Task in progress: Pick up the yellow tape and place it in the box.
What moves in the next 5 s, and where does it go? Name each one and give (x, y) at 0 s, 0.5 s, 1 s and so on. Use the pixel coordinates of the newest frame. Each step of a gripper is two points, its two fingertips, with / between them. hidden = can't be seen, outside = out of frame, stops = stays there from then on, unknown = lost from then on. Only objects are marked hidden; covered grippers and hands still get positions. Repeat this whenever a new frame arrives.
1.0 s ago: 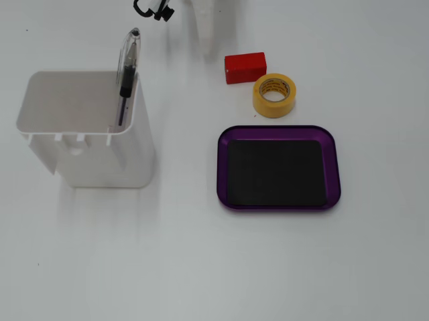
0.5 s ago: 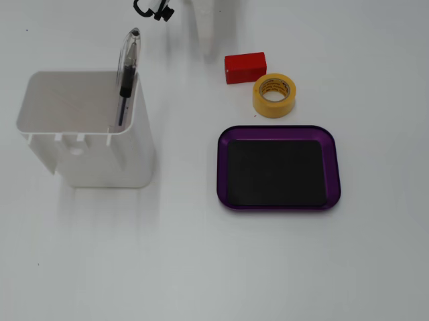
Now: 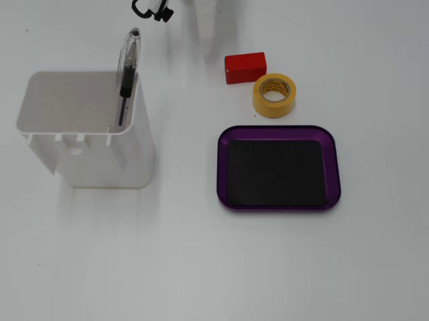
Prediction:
yellow tape roll: (274, 95) (274, 95) (274, 95) (274, 95) (275, 94) (280, 86) (322, 84) (290, 142) (283, 151) (288, 176) (289, 181)
white robot gripper: (206, 55)/(206, 53) (225, 45)/(225, 42) (260, 49)/(257, 43) (276, 77)/(274, 67) (279, 90)/(277, 74) (279, 83)/(278, 74) (320, 80)/(318, 73) (287, 138)/(286, 132) (280, 147)/(280, 140) (284, 88)/(281, 93) (232, 18)/(231, 24)

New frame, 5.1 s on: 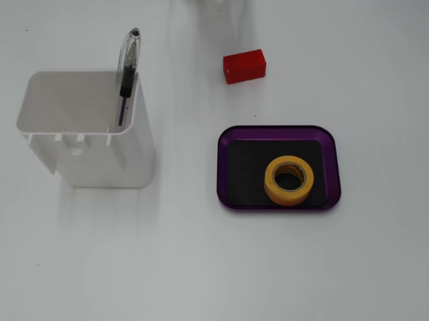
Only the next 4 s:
white robot gripper: (219, 4)/(219, 9) (194, 46)/(196, 52) (198, 53)/(199, 54) (198, 48)/(199, 54) stops

